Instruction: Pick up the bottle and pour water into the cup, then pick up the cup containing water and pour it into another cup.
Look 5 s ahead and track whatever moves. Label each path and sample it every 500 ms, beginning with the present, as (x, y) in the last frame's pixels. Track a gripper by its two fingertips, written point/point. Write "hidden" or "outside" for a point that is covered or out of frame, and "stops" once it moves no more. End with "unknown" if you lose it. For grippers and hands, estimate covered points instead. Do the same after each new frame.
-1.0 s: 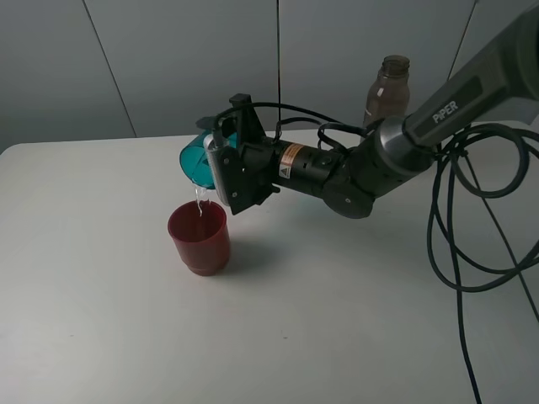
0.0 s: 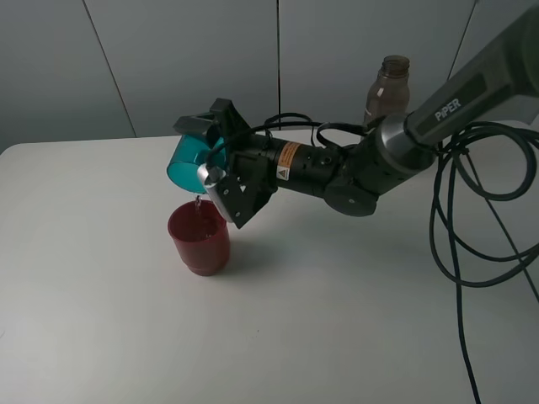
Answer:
teal translucent cup: (195, 163) (193, 146) (191, 130) (251, 120) (275, 142) (277, 159) stops
black robot gripper: (195, 174)/(175, 127) (192, 166)/(187, 114) (189, 157)/(199, 102) (232, 142)/(258, 113) (251, 158)/(282, 140) (254, 170)/(286, 154) (254, 169)/(287, 155) (252, 173)/(291, 152) (250, 177)/(294, 151) (269, 190)/(314, 161) (296, 161)/(346, 139)

